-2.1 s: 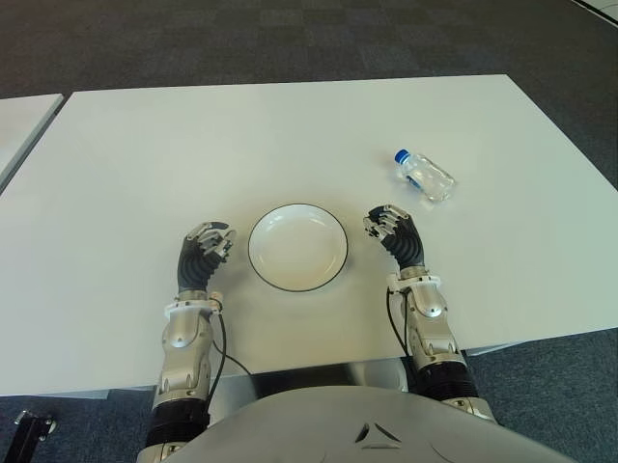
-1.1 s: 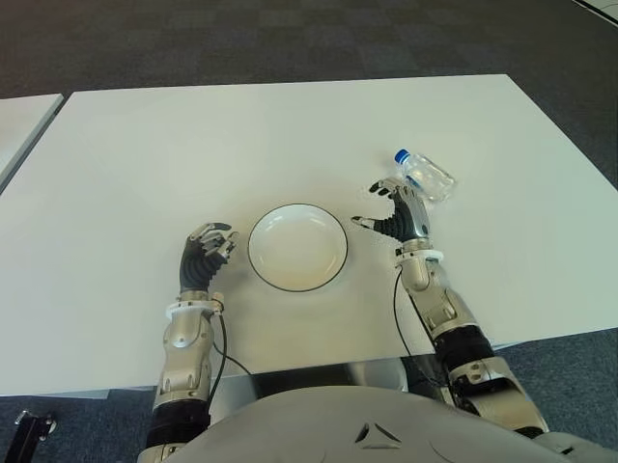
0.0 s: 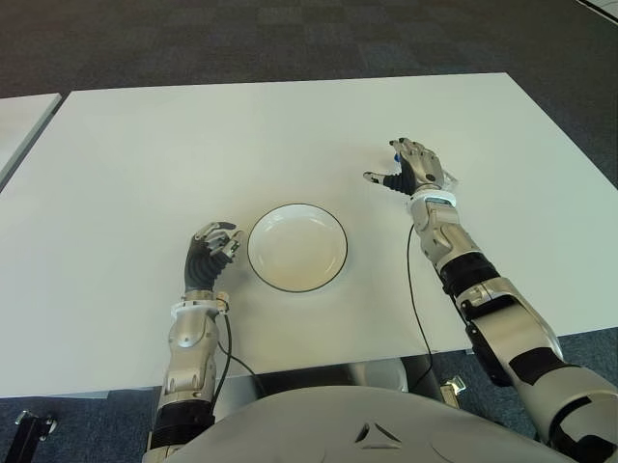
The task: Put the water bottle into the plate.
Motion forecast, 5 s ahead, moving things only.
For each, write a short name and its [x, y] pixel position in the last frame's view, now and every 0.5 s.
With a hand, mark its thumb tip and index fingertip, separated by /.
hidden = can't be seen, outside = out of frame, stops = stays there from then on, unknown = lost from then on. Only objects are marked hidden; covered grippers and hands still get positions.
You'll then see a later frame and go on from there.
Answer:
clear water bottle with blue cap: [426, 176] [426, 176] [426, 175] [429, 177] [425, 187] [423, 191] [422, 191] [421, 191] [421, 190] [421, 188] [422, 177]
right robot hand: [364, 175]/[390, 143] [382, 162]/[411, 137] [391, 169]/[421, 147] [400, 178]/[430, 156] [399, 192]/[433, 168] [397, 200]/[433, 173] [398, 203]/[432, 174] [399, 205]/[432, 174] [398, 201]/[434, 175] [396, 194]/[436, 175] [397, 177]/[427, 174]

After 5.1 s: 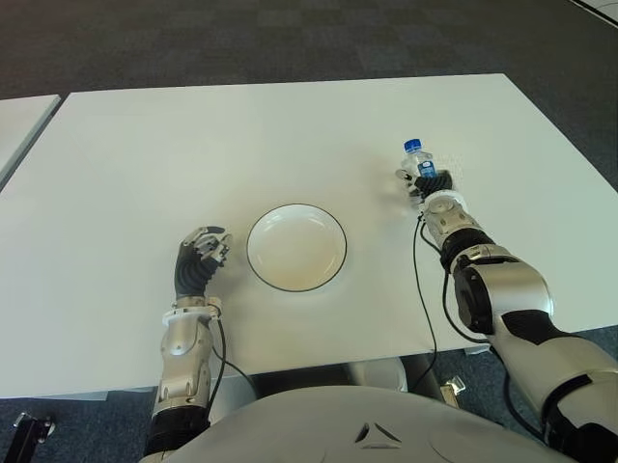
clear water bottle with blue cap: [422, 175] [421, 165] [415, 156] [401, 133] [373, 115] [336, 152] [304, 202] [298, 229] [301, 244] [303, 243] [304, 236]
right robot hand: [397, 173]/[425, 174] [408, 151]/[408, 166] [415, 135]/[404, 156] [400, 116]/[393, 132] [364, 113]/[372, 111] [324, 169]/[339, 140] [297, 230]/[307, 177] [296, 262]/[297, 204] [307, 275]/[295, 221] [312, 271]/[300, 220] [310, 262]/[298, 214]

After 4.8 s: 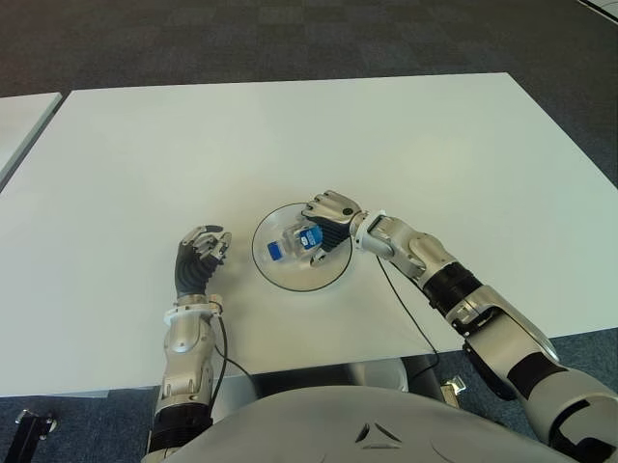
clear water bottle with blue cap: [305, 237] [301, 233] [298, 232] [298, 235] [297, 237] [295, 238] [294, 241] [295, 248] [297, 250] stops
right robot hand: [312, 264]/[300, 215] [308, 258]/[295, 212] [304, 257]/[289, 213] [299, 262]/[281, 215] [294, 266]/[274, 216] [289, 263]/[271, 215] [286, 263]/[269, 216] [288, 267]/[269, 220] [289, 268]/[272, 219] [290, 270]/[272, 217] [291, 271]/[273, 213]

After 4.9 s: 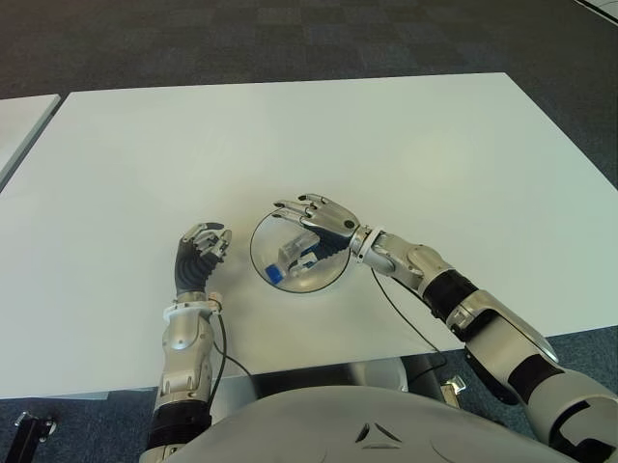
right robot hand: [291, 271]/[273, 214] [291, 270]/[272, 210] [291, 270]/[272, 207] [291, 270]/[272, 207] [291, 270]/[272, 206] [290, 269]/[269, 205] [289, 270]/[277, 213] [288, 267]/[287, 221] [290, 268]/[268, 210] [289, 267]/[266, 204] [288, 268]/[266, 203]

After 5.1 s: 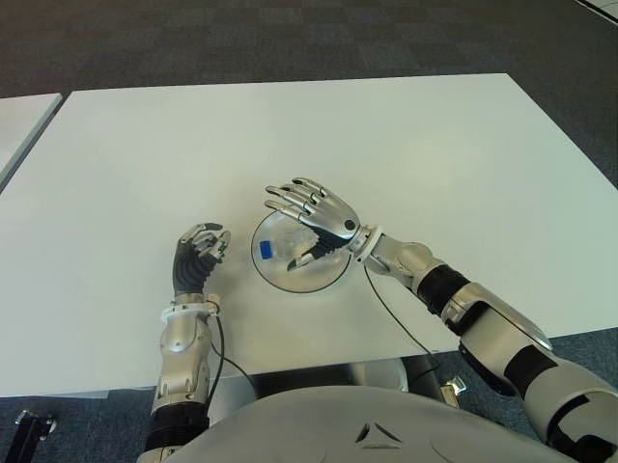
right robot hand: [288, 268]/[266, 204] [288, 268]/[266, 203] [288, 268]/[266, 203] [289, 267]/[267, 201] [296, 244]/[291, 177] [316, 228]/[328, 170] [335, 212]/[365, 162] [353, 210]/[375, 174] [362, 212]/[379, 185] [365, 216]/[379, 193] [369, 217]/[381, 199]

